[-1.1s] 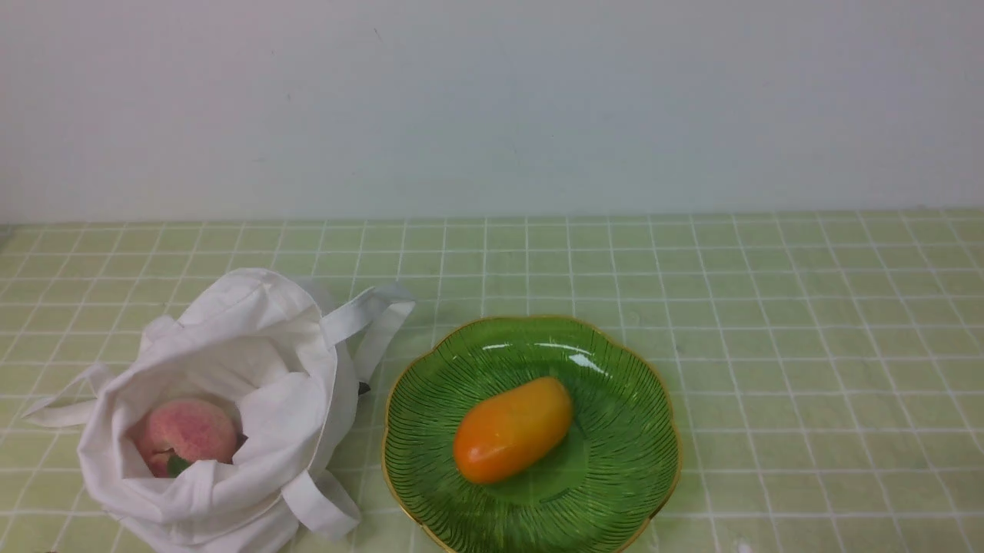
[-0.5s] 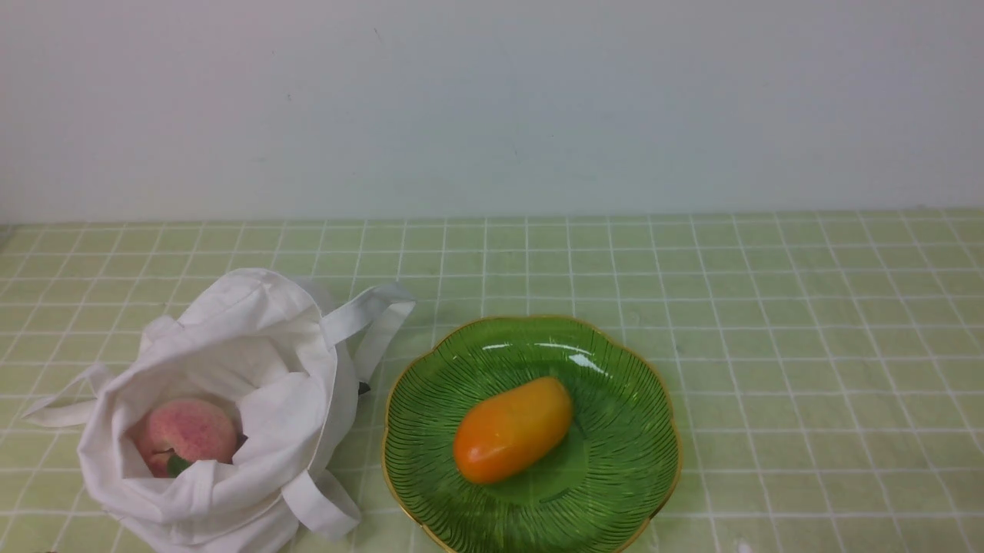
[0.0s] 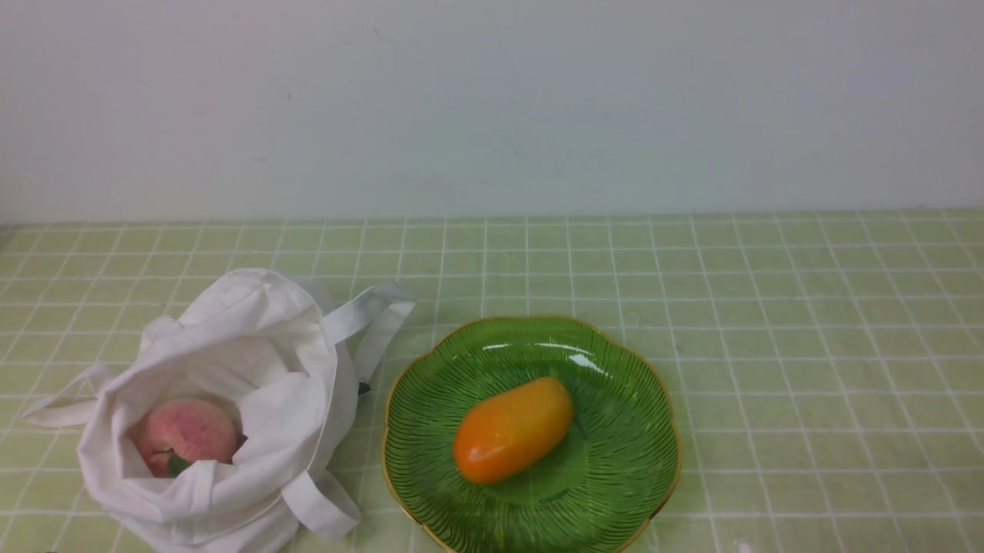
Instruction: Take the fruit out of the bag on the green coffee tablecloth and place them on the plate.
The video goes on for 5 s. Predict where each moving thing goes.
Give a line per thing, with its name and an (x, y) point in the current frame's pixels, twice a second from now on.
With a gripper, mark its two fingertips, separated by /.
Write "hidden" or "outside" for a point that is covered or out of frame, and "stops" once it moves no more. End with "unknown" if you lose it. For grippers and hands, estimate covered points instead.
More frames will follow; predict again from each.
pink peach: (188, 439) (188, 439) (188, 439) (188, 439) (188, 439) (188, 439) (191, 432) (200, 411) (209, 390) (273, 377) (445, 378)
robot's left gripper: outside outside outside (125, 531)/(125, 531) (69, 473)/(70, 473) (158, 410)/(204, 410) (167, 392)/(226, 411) (169, 400)/(225, 422) (175, 398)/(227, 415) (197, 296)/(254, 305) (369, 253)/(419, 254)

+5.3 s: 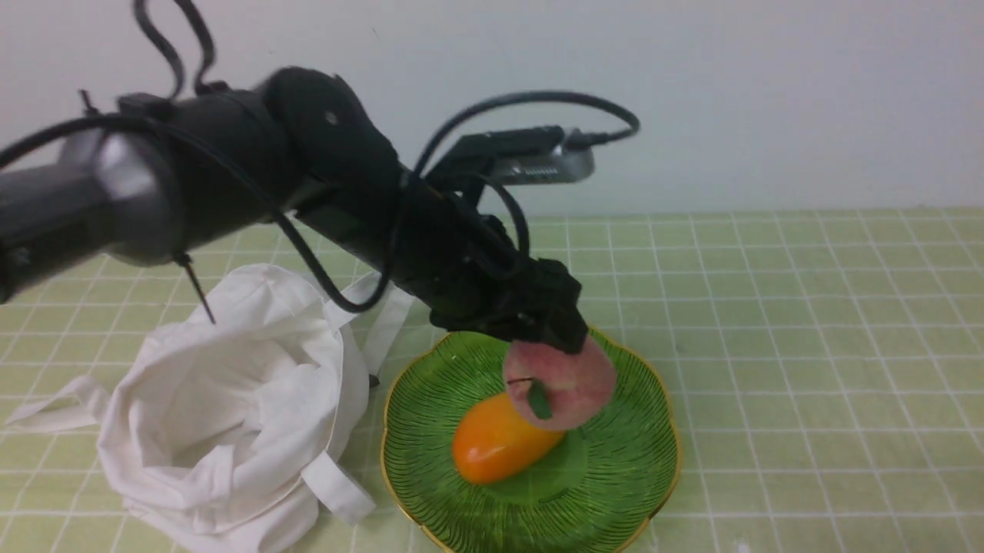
pink peach: (560, 379) (597, 426) (581, 433) (570, 437) stops
orange mango: (512, 430) (499, 429) (491, 425) stops
robot's left gripper: (525, 329)/(574, 336) (558, 347)/(624, 358) (541, 259)/(590, 270) (330, 182)/(330, 182) (194, 501)/(194, 501) (170, 485)/(170, 485) (179, 499)/(179, 499) (104, 550)/(104, 550) outside stops

